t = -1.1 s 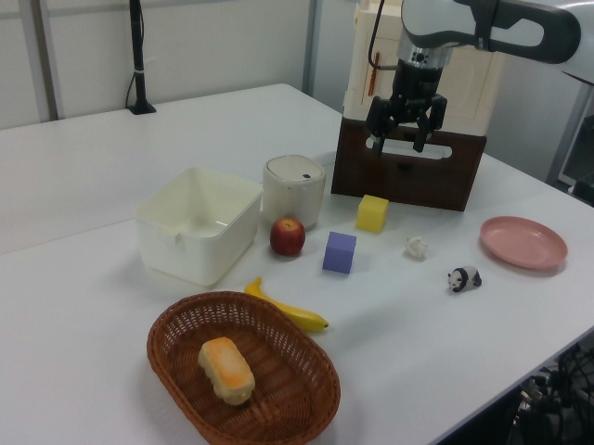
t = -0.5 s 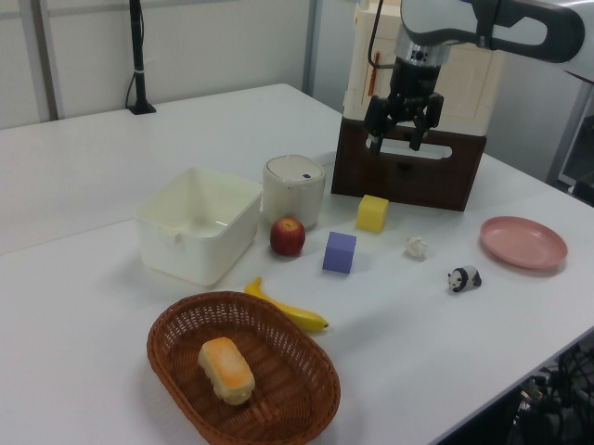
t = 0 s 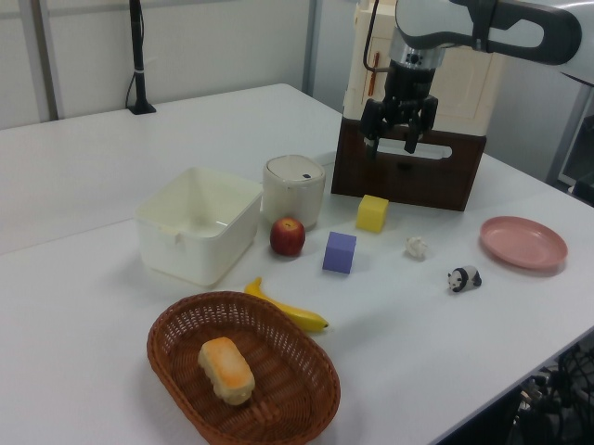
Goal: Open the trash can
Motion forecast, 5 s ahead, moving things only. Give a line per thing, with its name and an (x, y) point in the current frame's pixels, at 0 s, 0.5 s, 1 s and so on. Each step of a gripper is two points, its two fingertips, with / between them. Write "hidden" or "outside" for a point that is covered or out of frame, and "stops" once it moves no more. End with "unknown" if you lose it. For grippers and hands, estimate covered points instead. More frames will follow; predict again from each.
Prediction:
gripper: (408, 152)/(371, 157) (409, 152)/(372, 157) (409, 152)/(372, 157) (404, 156)/(376, 160) (389, 163)/(389, 163) (376, 159)/(376, 159) (342, 151)/(342, 151) (323, 151)/(323, 151) (317, 166)/(317, 166) (314, 166)/(314, 166) (310, 170)/(310, 170)

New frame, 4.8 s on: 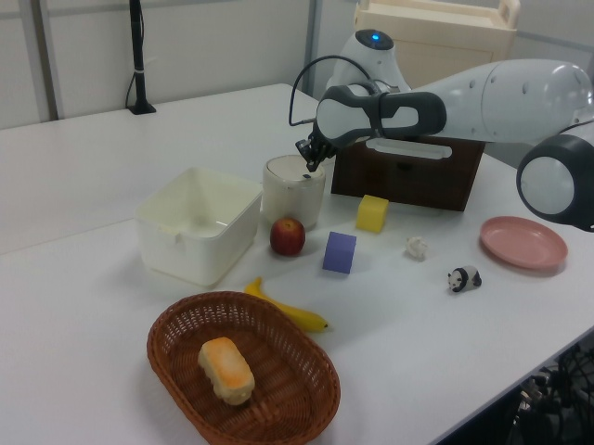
small white trash can: (293, 192) (293, 192) (293, 192) (293, 192) (293, 192) (293, 191) (292, 180) stops
gripper: (311, 169)/(311, 169) (310, 170)/(310, 170) (309, 174)/(309, 174) (309, 174)/(309, 174) (309, 174)/(308, 175) (311, 158)/(311, 158) (335, 130)/(334, 130) (364, 146)/(362, 147) (412, 143)/(391, 147) (427, 137)/(390, 145) (427, 138)/(390, 146)

